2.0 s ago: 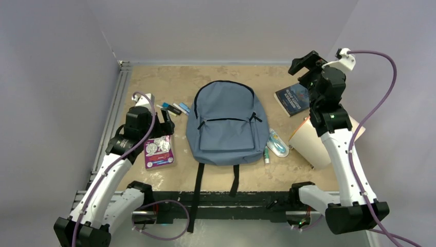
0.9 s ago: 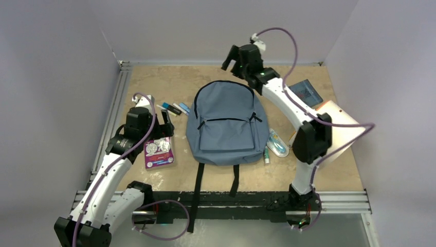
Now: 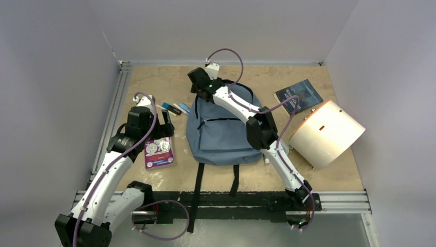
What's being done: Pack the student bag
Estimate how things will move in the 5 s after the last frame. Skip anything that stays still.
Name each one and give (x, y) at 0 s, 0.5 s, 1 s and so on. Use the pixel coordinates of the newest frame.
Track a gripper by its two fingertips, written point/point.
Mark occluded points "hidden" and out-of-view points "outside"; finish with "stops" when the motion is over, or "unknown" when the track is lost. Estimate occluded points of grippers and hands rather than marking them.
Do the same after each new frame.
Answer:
blue backpack: (227, 123) (223, 117) (215, 102) (219, 91) (232, 95) (236, 110) (234, 114) (231, 117) stops
robot's left gripper: (153, 130)/(173, 128) (154, 131)/(174, 128) (154, 130)/(174, 128) (154, 126)/(174, 124) (162, 110)/(180, 107) (185, 82)/(200, 78) (198, 86)/(207, 80) (202, 87)/(203, 87) (203, 90)/(203, 90) stops
robot's right gripper: (198, 88)/(212, 92) (205, 93)/(206, 93) (203, 65)/(203, 65) (215, 51)/(215, 51) (225, 60)/(225, 60) (223, 89)/(223, 88) (219, 98)/(219, 98) (216, 105)/(222, 96) (244, 74)/(255, 81) (231, 74)/(235, 86) (230, 70)/(232, 83)

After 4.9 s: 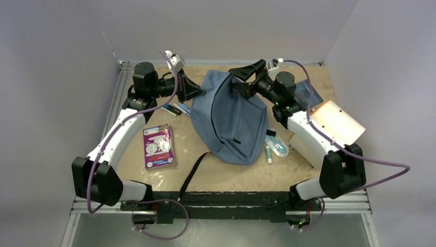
blue backpack: (229, 118) (224, 112) (214, 100) (204, 87) (198, 84) (212, 82) (228, 82) (230, 89) (229, 97) (229, 105) (229, 110)
robot's left gripper: (205, 91)/(206, 91) (205, 92)/(206, 93) (203, 77)/(203, 78) (202, 99)/(202, 100) (189, 116)/(198, 119) (178, 109)/(189, 106) (216, 105)/(224, 102) (199, 122)/(208, 119) (173, 137)/(185, 133) (177, 126)/(188, 121) (192, 117)/(203, 112)
robot's right gripper: (230, 70)/(232, 83) (226, 67)/(228, 76) (226, 48)/(226, 48) (215, 59)/(215, 59) (210, 75)/(210, 75) (224, 64)/(224, 64) (228, 62)/(228, 62) (226, 81)/(226, 80) (209, 122)/(215, 119) (216, 109)/(225, 107) (216, 122)/(224, 121)

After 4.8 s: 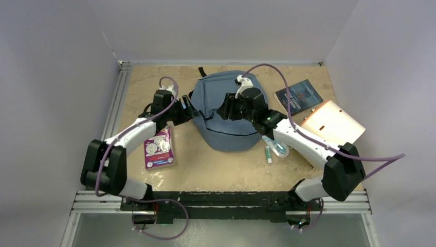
robot's left gripper: (189, 119)/(200, 115) (194, 116)/(204, 112) (197, 116)/(208, 112) (200, 114)/(207, 113) (197, 102)/(206, 101) (196, 102)/(206, 102) (202, 104)/(204, 104) (204, 101)/(205, 101) (204, 94)/(205, 94) stops
robot's right gripper: (218, 111)/(226, 110) (219, 140)/(223, 139) (221, 144)/(224, 144) (221, 144)/(224, 143) (221, 144)/(224, 143) (221, 144)/(224, 143) (221, 144)/(224, 143) (223, 139)/(228, 139) (217, 122)/(225, 122) (210, 120)/(217, 126) (209, 120)/(213, 128)

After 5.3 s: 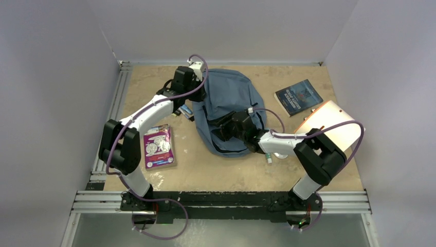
robot's right gripper: (209, 122)/(213, 130) (210, 115)/(212, 120) (210, 117)/(210, 118) (220, 120)/(220, 120) (227, 136)/(227, 136) (206, 113)/(214, 110) (207, 123)/(214, 117) (203, 126)/(207, 120) (204, 124)/(204, 124) (207, 145)/(207, 145) (214, 148)/(214, 148)

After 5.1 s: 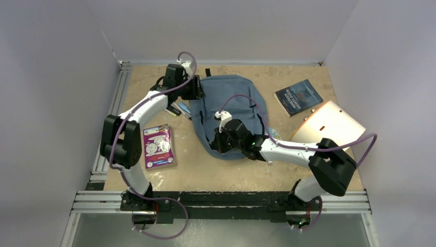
robot's left gripper: (197, 96)/(205, 95) (186, 119)/(196, 116) (189, 132)/(198, 129) (191, 131)/(192, 131) (192, 126)/(193, 125) (185, 109)/(186, 109) (182, 104)/(185, 103) (196, 124)/(201, 123) (197, 132)/(202, 130) (198, 133)/(199, 133) (195, 135)/(196, 135)
robot's right gripper: (211, 145)/(211, 145) (201, 142)/(201, 142) (198, 142)/(198, 142) (198, 143)/(198, 143) (202, 143)/(202, 143) (215, 142)/(215, 142) (222, 142)/(222, 142) (214, 143)/(214, 143) (213, 142)/(213, 142) (219, 141)/(219, 141) (228, 135)/(228, 135)

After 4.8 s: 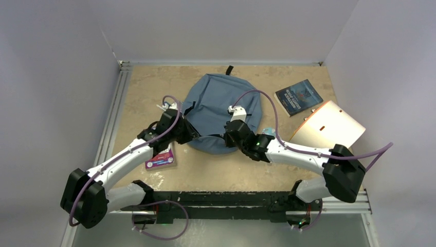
robot's left gripper: (196, 135)/(197, 135) (189, 130)/(190, 130) (184, 118)/(185, 118) (178, 121)/(179, 121) (184, 129)/(185, 129) (187, 134)/(188, 134) (188, 138)/(189, 138) (190, 148)/(190, 148) (190, 149)/(191, 149) (185, 146)/(193, 144) (208, 134)/(218, 141)
robot's right gripper: (226, 135)/(226, 135) (228, 131)/(228, 131) (233, 119)/(233, 119) (245, 123)/(245, 123) (247, 120)/(247, 120) (257, 121)/(259, 120) (240, 114)/(251, 114) (231, 127)/(244, 128) (238, 124)/(241, 125) stops

